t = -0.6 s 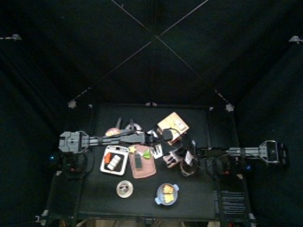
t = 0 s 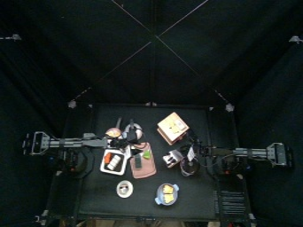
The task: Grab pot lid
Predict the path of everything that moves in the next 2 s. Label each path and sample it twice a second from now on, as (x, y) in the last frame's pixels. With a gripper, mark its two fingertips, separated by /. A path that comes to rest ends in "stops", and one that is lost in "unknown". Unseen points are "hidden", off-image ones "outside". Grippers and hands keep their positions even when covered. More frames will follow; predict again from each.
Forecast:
robot's left gripper: (141, 142)/(143, 152) (133, 142)/(134, 153) (130, 144)/(130, 155) stops
robot's right gripper: (178, 151)/(178, 150) (183, 156)/(184, 155) (187, 163)/(189, 162) (185, 165)/(192, 161) (187, 166)/(193, 161)

